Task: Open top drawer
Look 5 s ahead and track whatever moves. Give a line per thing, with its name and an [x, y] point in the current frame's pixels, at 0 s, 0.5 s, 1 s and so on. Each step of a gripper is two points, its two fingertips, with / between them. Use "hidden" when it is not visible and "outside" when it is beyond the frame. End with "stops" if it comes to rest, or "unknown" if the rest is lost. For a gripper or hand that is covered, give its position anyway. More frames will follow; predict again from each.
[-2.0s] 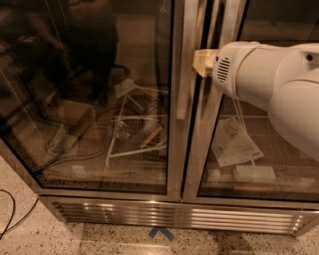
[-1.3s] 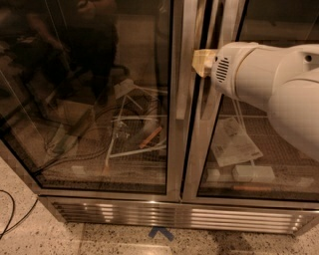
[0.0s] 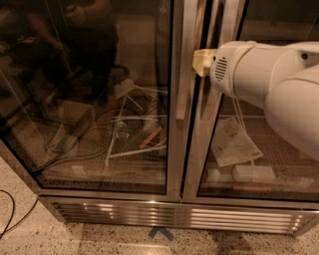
robot gripper with yellow fingers: [194, 57]/[197, 55] [194, 57]/[197, 55] [194, 59]/[197, 58] [195, 63]/[197, 61] [197, 67]/[200, 65] [200, 71]/[203, 69] [205, 73]/[208, 71] [211, 73]/[214, 71] [206, 72]/[228, 70] [194, 77]/[245, 75] [190, 79]/[249, 77]

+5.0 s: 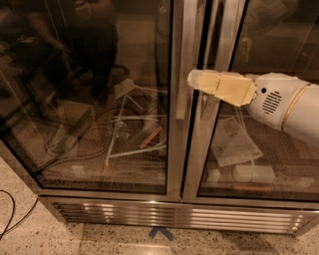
robot gripper with yellow fingers: [190, 79]/[249, 77] [180, 82]/[249, 69] [176, 84]/[250, 64] [171, 69]/[259, 40] [154, 55]/[263, 9] [160, 49]/[253, 11] [184, 35]/[223, 19] [200, 28]/[204, 24] [197, 26]/[201, 23] [194, 27]/[198, 23] [191, 27]/[194, 24]

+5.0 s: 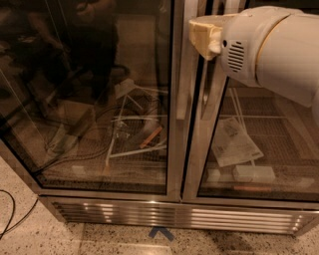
robot gripper with yellow fingers: [191, 27]/[194, 24] [191, 36]/[195, 33] [182, 47]/[186, 44] [168, 56]/[177, 51] [156, 61]/[183, 50] [145, 65]/[189, 48] [155, 61]/[192, 47] [173, 55]/[177, 52] [172, 55]/[176, 52] [171, 58]/[175, 55] [170, 65]/[174, 62]

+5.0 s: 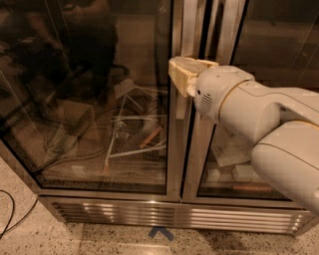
robot gripper with yellow fingers: [170, 65]/[174, 62] [170, 67]/[174, 64] [179, 63]/[183, 60] [194, 56]/[198, 53] [211, 48]/[215, 45] [198, 59]/[202, 56] [193, 64]/[197, 61] [191, 65]/[195, 62] [190, 67]/[194, 64] [194, 58]/[198, 55] [198, 49]/[202, 46]

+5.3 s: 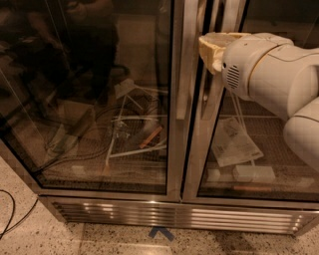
robot gripper with yellow fingers: [200, 43]/[204, 40] [197, 49]/[201, 46] [194, 55]/[198, 52] [193, 59]/[197, 56] [193, 62]/[197, 59] [193, 64]/[197, 61] [192, 65]/[196, 62] [193, 66]/[197, 63] [192, 66]/[196, 63] [191, 68]/[195, 65] [191, 69]/[195, 66]

